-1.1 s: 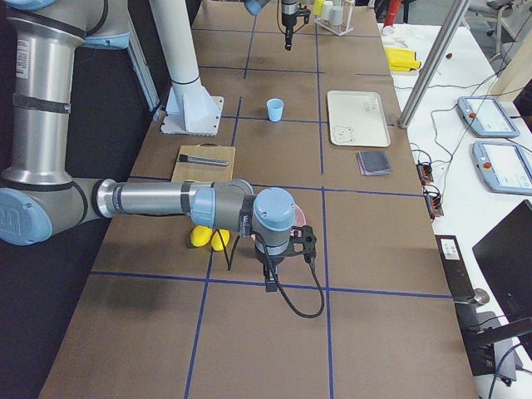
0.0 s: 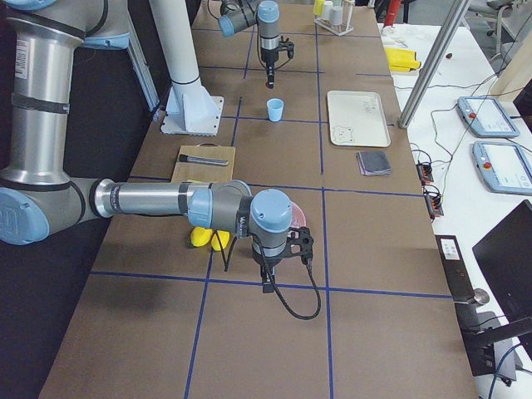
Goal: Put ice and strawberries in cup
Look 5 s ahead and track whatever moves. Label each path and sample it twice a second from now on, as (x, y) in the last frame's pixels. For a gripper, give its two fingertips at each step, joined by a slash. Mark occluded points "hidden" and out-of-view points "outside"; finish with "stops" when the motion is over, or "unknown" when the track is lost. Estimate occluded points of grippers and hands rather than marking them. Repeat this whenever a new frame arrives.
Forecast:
right gripper: (270, 88)/(270, 85) (273, 94)/(273, 90) (276, 99)/(276, 95) (278, 105)/(278, 100) (289, 80)/(289, 76) (299, 54)/(299, 51) outside outside outside outside outside

